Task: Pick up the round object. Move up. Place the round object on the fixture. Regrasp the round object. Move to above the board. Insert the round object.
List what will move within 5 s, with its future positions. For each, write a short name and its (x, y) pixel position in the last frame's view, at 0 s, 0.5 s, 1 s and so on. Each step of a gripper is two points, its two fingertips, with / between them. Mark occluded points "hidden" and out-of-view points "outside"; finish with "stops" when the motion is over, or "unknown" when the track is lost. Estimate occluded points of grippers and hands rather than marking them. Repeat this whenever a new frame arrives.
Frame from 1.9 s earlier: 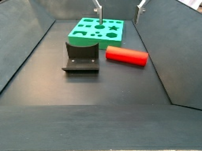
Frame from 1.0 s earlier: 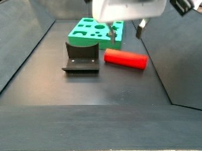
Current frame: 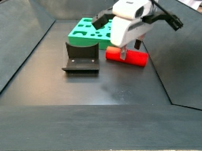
red cylinder: (127, 56) (127, 56) (127, 56) (127, 55) (126, 55) (127, 46) (129, 35) (132, 21) (127, 11) (121, 4) (113, 1)
gripper: (123, 58)/(135, 49) (124, 63)/(134, 54) (126, 65)/(132, 59) (127, 64)/(131, 59) (126, 63)/(130, 59) (126, 56)/(131, 52) (128, 45)/(133, 41) (131, 31)/(136, 27) (132, 16)/(138, 13) (117, 10)/(126, 9) (106, 6)/(116, 7)

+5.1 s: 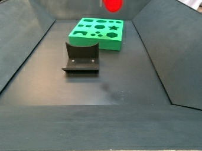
red cylinder: (111, 1) (100, 4) (89, 8) (82, 10) (81, 20) (82, 35) (81, 43) (80, 46) stops
gripper: (103, 6)/(114, 6) (93, 9)/(104, 10) (82, 14)/(94, 15) (74, 14)/(87, 14) (76, 25)/(88, 24) (77, 45)/(87, 44) (71, 52)/(92, 52) (67, 39)/(91, 39) (65, 23)/(90, 22) outside outside

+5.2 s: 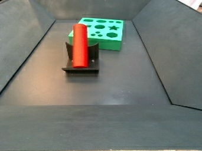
red cylinder: (80, 46) (80, 46) (80, 46) (80, 46) (80, 46) (80, 46) (80, 46) (82, 44) (84, 35) (85, 18) hidden
gripper: outside outside outside outside outside (68, 12)/(94, 9) (70, 30)/(93, 29) (77, 38)/(87, 37) (78, 26)/(89, 26) (78, 9)/(91, 8) outside

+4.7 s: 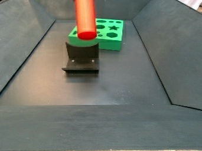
red cylinder: (85, 11) hidden hidden hidden hidden hidden hidden (100, 2) (98, 8) (99, 11) (100, 11)
gripper: (79, 0)/(91, 0) outside outside outside outside outside outside outside outside outside/(103, 0) outside/(104, 0)

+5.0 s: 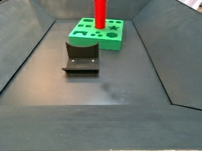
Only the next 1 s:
red cylinder: (100, 11) (100, 14) (100, 19)
gripper: outside/(104, 0) (96, 5)/(104, 5) (96, 12)/(104, 12)

